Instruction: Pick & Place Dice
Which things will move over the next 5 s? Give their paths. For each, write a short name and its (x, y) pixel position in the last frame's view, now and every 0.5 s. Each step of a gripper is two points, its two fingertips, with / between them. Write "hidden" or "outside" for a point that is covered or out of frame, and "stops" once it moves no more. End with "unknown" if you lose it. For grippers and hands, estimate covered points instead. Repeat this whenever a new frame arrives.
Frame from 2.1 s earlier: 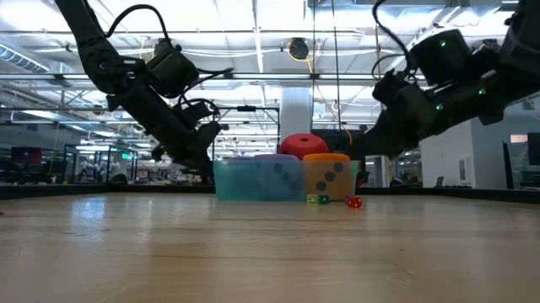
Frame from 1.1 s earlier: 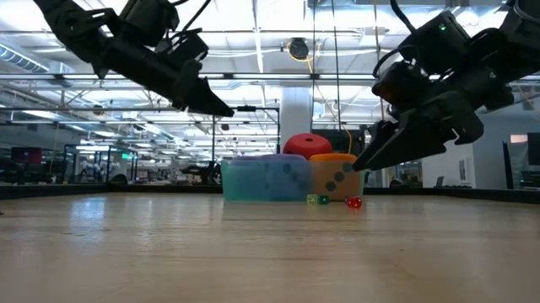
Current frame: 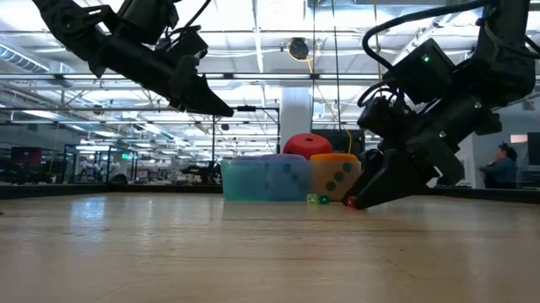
robot's left gripper: (234, 113)/(235, 113) (234, 113)/(234, 113) (235, 112)/(235, 112) (239, 103)/(240, 102) (239, 103)/(240, 102) (239, 105)/(239, 104) (237, 108)/(237, 107) stops
robot's right gripper: (354, 205)/(345, 202) (355, 209)/(351, 207) (345, 170)/(343, 170) (333, 99)/(333, 101) (330, 133)/(332, 134) (320, 132)/(330, 139) (319, 124)/(321, 126) (326, 138)/(327, 138) (327, 147)/(327, 147) (331, 145)/(331, 145) (346, 78)/(346, 78)

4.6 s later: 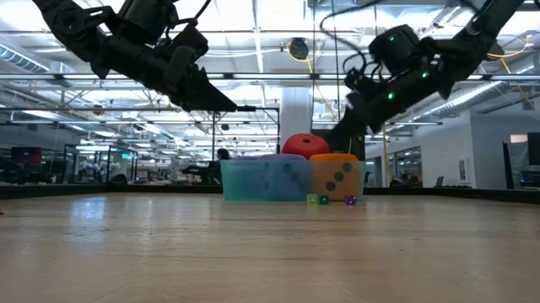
robot's right gripper: (327, 136)/(327, 136) (357, 80)/(357, 80) (384, 112)/(384, 112) (386, 133)/(385, 135) (362, 143)/(359, 143) (352, 183)/(347, 179) (352, 199)/(348, 194) (349, 205)/(346, 203) (354, 203)/(353, 203) (341, 133)/(340, 135) (357, 63)/(355, 67)

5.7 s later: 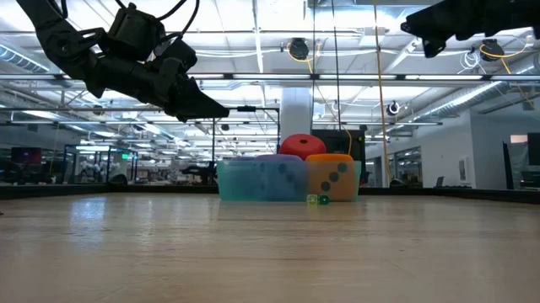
robot's left gripper: (230, 113)/(230, 113) (230, 113)/(230, 113) (230, 112)/(230, 111) (235, 96)/(235, 95) (233, 91)/(233, 90) (232, 92)/(232, 91) (232, 92)/(232, 91) (232, 94)/(232, 93) (231, 114)/(231, 113) (242, 129)/(243, 129) (239, 110)/(239, 110)
robot's right gripper: (404, 20)/(401, 24) (412, 33)/(409, 38) (406, 75)/(404, 78) (389, 81)/(388, 84) (335, 102)/(334, 104) (273, 114)/(274, 116) (244, 150)/(246, 151) (242, 147)/(251, 147) (230, 132)/(239, 131) (228, 129)/(236, 129) (250, 102)/(256, 107)

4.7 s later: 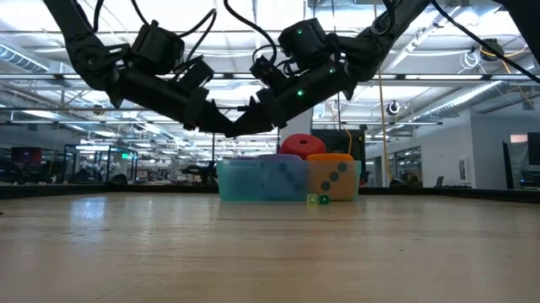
robot's left gripper: (242, 132)/(242, 132) (234, 96)/(234, 96) (234, 92)/(233, 92) (233, 96)/(233, 95) (247, 108)/(247, 108) (310, 141)/(312, 139) (318, 176)/(323, 177) (311, 189)/(316, 191) (306, 190)/(310, 199) (308, 190)/(312, 200) (317, 202)/(321, 213)
robot's right gripper: (228, 129)/(236, 129) (276, 59)/(279, 70) (355, 19)/(354, 20) (387, 47)/(387, 48) (395, 66)/(395, 67) (395, 70)/(395, 70) stops

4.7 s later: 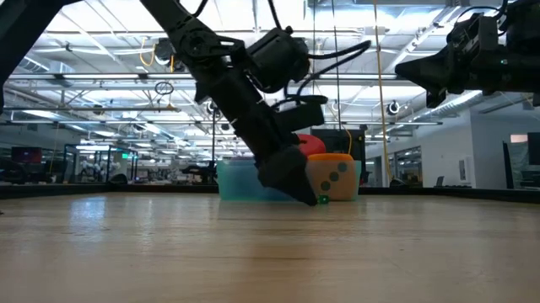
robot's left gripper: (312, 195)/(316, 205) (309, 206)/(312, 216) (301, 212)/(303, 222) (298, 218)/(298, 223) (290, 195)/(291, 197) (250, 72)/(250, 71) (194, 75)/(194, 73) (184, 100)/(185, 98) (245, 114)/(246, 113) (250, 163)/(252, 163) (243, 162)/(248, 166)

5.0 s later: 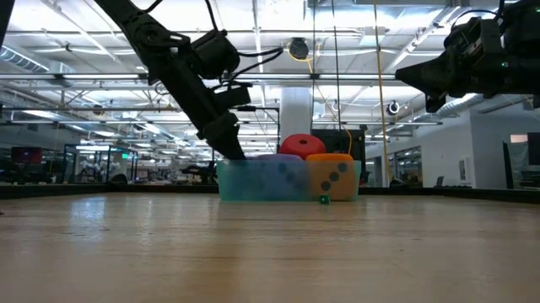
robot's left gripper: (243, 162)/(248, 166) (243, 85)/(244, 83) (193, 62)/(193, 62) (176, 79)/(176, 79) (174, 80)/(174, 80) (175, 85)/(174, 84) stops
robot's right gripper: (397, 77)/(397, 77) (397, 83)/(397, 84) (397, 85)/(397, 85) (397, 84)/(397, 84) (396, 98)/(395, 98) (373, 110)/(373, 110) (336, 158)/(333, 156) (318, 182)/(320, 178) (322, 186)/(325, 182) (324, 194)/(327, 191) (323, 200)/(326, 197)

